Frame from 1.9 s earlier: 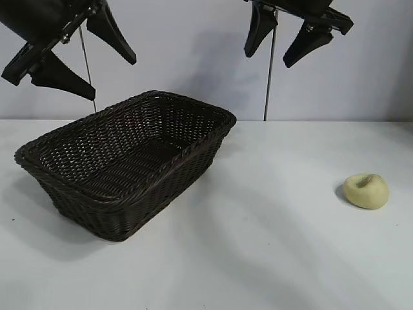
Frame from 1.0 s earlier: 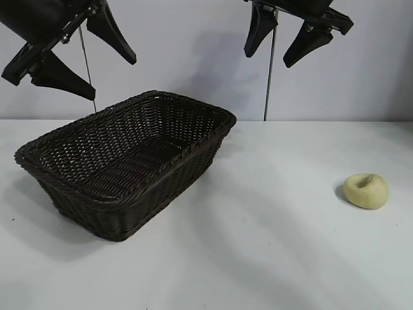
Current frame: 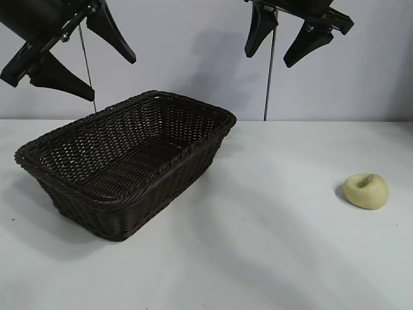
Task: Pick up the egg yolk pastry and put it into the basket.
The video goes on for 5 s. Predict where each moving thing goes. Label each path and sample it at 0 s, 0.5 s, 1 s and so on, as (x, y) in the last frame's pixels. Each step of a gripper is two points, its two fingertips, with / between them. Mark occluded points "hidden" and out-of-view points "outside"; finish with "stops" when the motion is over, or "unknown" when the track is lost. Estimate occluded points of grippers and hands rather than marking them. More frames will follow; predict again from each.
dark wicker basket: (125, 161) (125, 161) (125, 161) (125, 161) (138, 160) (152, 162) (173, 157) (194, 168) (186, 156) (184, 153) (187, 167)
robot's left gripper: (110, 100)/(138, 76) (40, 114)/(80, 93) (24, 193)/(65, 165) (54, 215)/(89, 186) (70, 211)/(80, 203) (76, 207)/(82, 201) (90, 170)/(96, 166) (104, 165)/(110, 163) (107, 159)/(113, 157) (100, 156)/(106, 154) (107, 170)/(112, 167)

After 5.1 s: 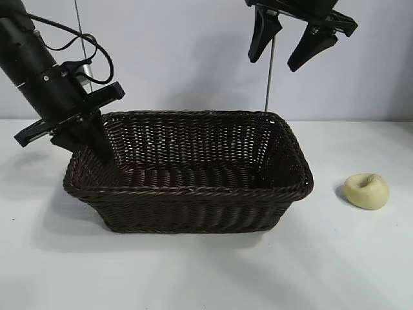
robot's left gripper: (110, 173)/(115, 171) (116, 173)/(130, 167) (98, 137)/(124, 126) (73, 98)/(102, 84) (119, 97)/(147, 77) (123, 115)/(150, 97) (123, 115)/(150, 97) stops
robot's right gripper: (256, 69)/(282, 76) (256, 69)/(282, 76) (256, 69)/(282, 76) (256, 70)/(283, 77) (257, 71)/(283, 78) (276, 82)/(304, 87) (326, 80)/(354, 87) (359, 144)/(391, 147) (359, 171)/(391, 174) (358, 186)/(390, 189) (360, 206)/(381, 208)

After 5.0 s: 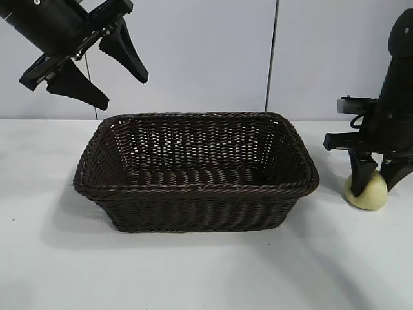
pale yellow egg yolk pastry: (366, 191) (375, 156) (384, 96) (345, 74) (285, 76) (244, 100) (226, 154) (224, 176) stops
robot's right gripper: (362, 206)/(379, 208) (375, 179)/(378, 179) (383, 109)/(386, 109) (342, 86)/(344, 86) (276, 87)/(278, 88) (239, 110)/(241, 111) (221, 165)/(223, 166) (208, 158)/(233, 166) (229, 102)/(256, 113) (270, 60)/(298, 70) (282, 64)/(310, 74)

